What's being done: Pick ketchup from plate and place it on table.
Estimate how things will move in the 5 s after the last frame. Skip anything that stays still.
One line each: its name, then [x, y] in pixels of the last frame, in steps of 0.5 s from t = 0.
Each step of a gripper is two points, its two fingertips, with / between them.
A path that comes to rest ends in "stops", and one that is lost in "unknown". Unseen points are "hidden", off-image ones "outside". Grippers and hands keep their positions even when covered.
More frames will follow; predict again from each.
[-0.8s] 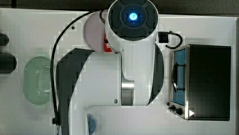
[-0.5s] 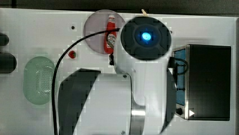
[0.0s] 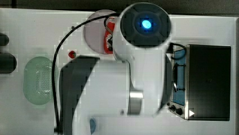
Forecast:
red ketchup bottle: [110, 35] hidden hidden hidden [106, 27] [104, 25] [104, 24] [108, 27] [118, 37] [129, 47] [127, 63]
gripper: [135, 67]/[117, 49] [124, 55]/[108, 46] [123, 48]/[106, 45] [122, 43]/[107, 42] [118, 39]/[103, 39] [115, 38]/[105, 38] [116, 37]/[106, 37] [120, 35]/[108, 34] [134, 34]/[120, 32] [143, 62]/[130, 59] [135, 78]/[125, 76]

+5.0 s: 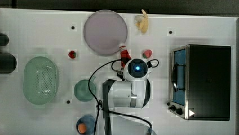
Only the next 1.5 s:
gripper: [135, 79]/[125, 77] [136, 82]/[122, 77] [138, 65]/[122, 58] [139, 47]/[122, 33]

